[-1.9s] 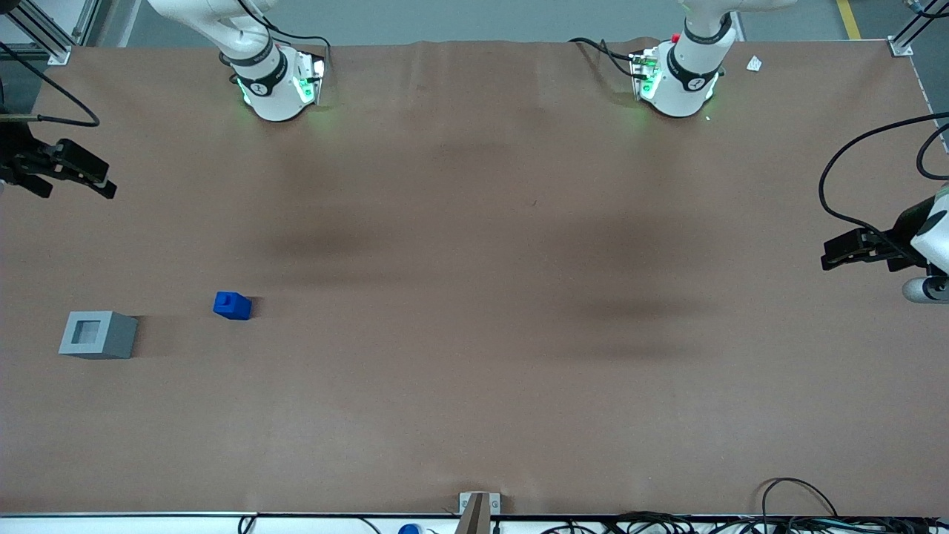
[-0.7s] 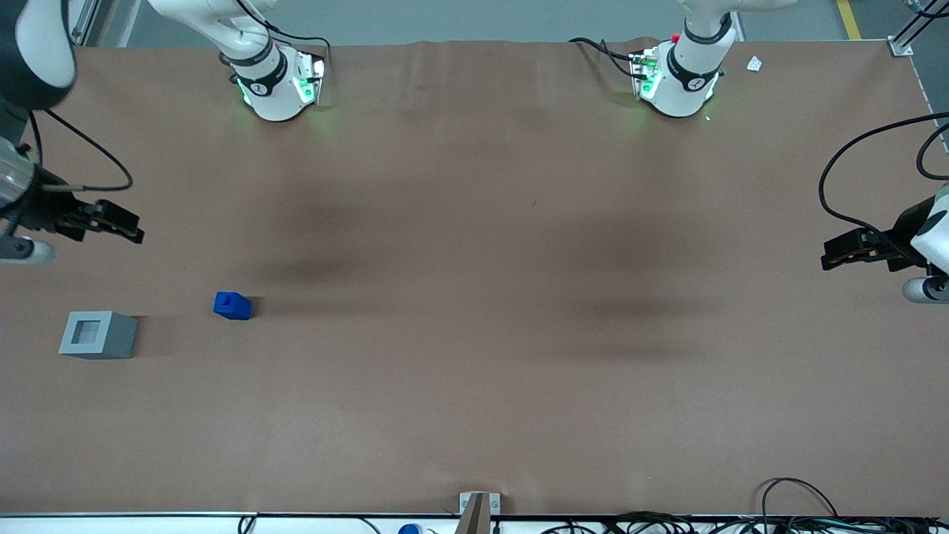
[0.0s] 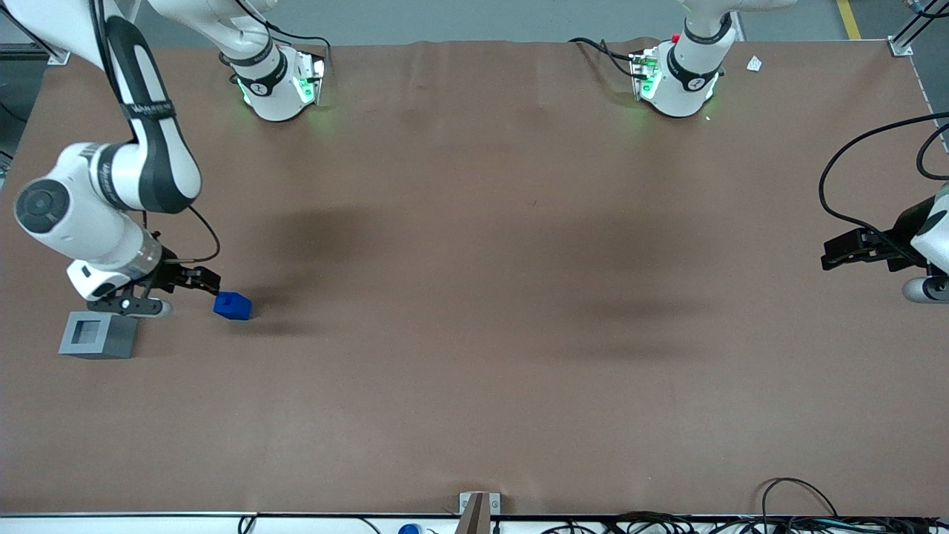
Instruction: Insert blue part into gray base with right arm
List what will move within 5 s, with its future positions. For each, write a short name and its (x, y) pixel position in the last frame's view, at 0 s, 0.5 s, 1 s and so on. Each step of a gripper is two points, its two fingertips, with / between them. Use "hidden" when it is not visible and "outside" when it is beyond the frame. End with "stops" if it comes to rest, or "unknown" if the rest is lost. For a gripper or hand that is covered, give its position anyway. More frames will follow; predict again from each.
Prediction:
blue part: (231, 306) (231, 306) (231, 306) (203, 307) (175, 308) (122, 313) (78, 321) (70, 325) stops
gripper: (175, 289)/(216, 291) (200, 301)/(234, 302) (213, 306)/(242, 307) (221, 307)/(242, 308) (180, 308)/(202, 309) (98, 313)/(122, 316) (57, 320)/(81, 324) (55, 327)/(78, 329) stops

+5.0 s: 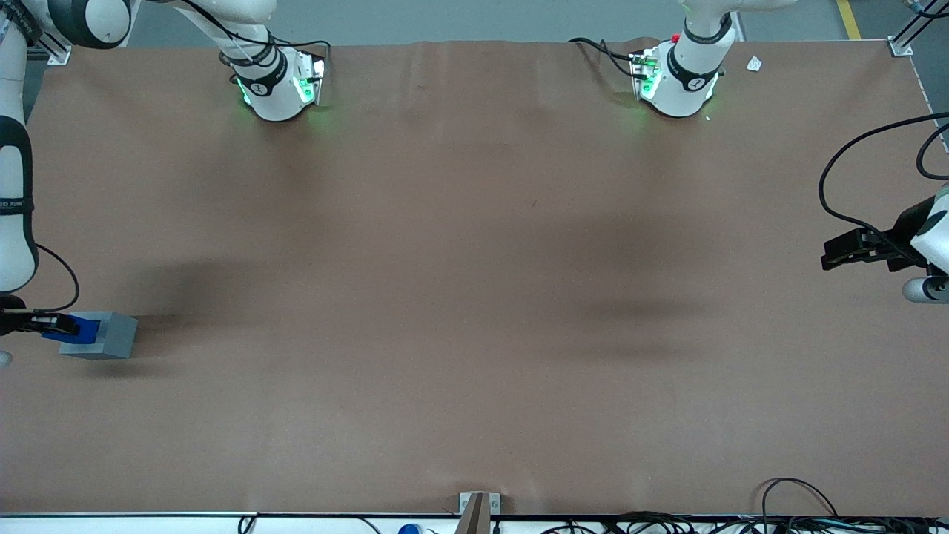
gripper: (55, 330)/(78, 331) (56, 331)/(79, 332) (56, 331)/(79, 332) (56, 332)/(79, 331) (56, 331)/(79, 331) (56, 331)/(79, 331) (57, 331)/(80, 330) (63, 329)/(86, 329) (50, 328)/(92, 327) (25, 310)/(70, 307) (20, 283)/(70, 282)

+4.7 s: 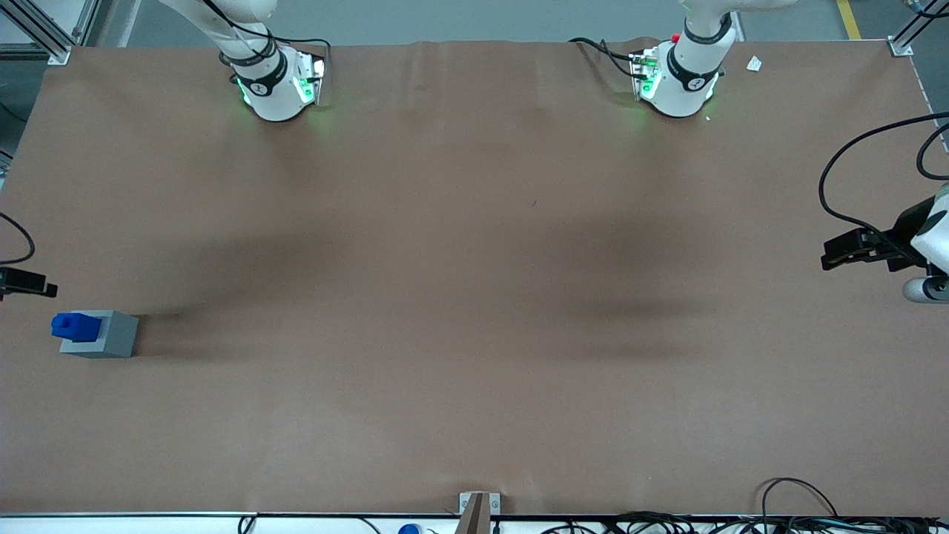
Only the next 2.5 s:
gripper: (7, 295)/(56, 292) (32, 274)/(83, 274) (61, 242)/(119, 244) (59, 205)/(121, 205) (55, 201)/(116, 200) (64, 197)/(125, 193)

